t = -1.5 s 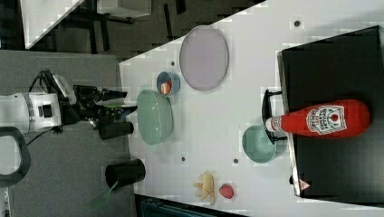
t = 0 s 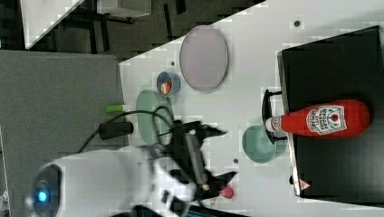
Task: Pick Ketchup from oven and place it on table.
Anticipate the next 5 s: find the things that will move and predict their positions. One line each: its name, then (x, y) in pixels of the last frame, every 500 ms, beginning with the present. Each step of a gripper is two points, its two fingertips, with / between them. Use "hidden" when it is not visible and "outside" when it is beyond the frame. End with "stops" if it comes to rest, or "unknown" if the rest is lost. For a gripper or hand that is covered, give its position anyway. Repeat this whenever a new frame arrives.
red ketchup bottle: (322, 119) (322, 119) (327, 120) (329, 123) (327, 124) (291, 113) (188, 102) (168, 110) (155, 121) (178, 124) (201, 126)
black robot gripper: (227, 132)/(237, 173) (276, 107)/(285, 149) (313, 105)/(317, 142) (326, 106)/(329, 141) (328, 105)/(330, 140) (289, 94)/(295, 130) (183, 86)/(201, 116) (163, 100)/(180, 121) (152, 114)/(166, 128) (166, 111)/(180, 127) (181, 108)/(193, 126)

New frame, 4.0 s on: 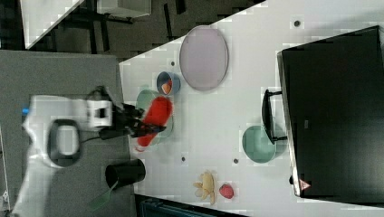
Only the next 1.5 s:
red ketchup bottle: (155, 121) (178, 124) (201, 126) (224, 129)
black robot gripper: (152, 114)/(166, 128) (166, 111)/(180, 127) (181, 108)/(193, 126) (195, 105)/(207, 125)

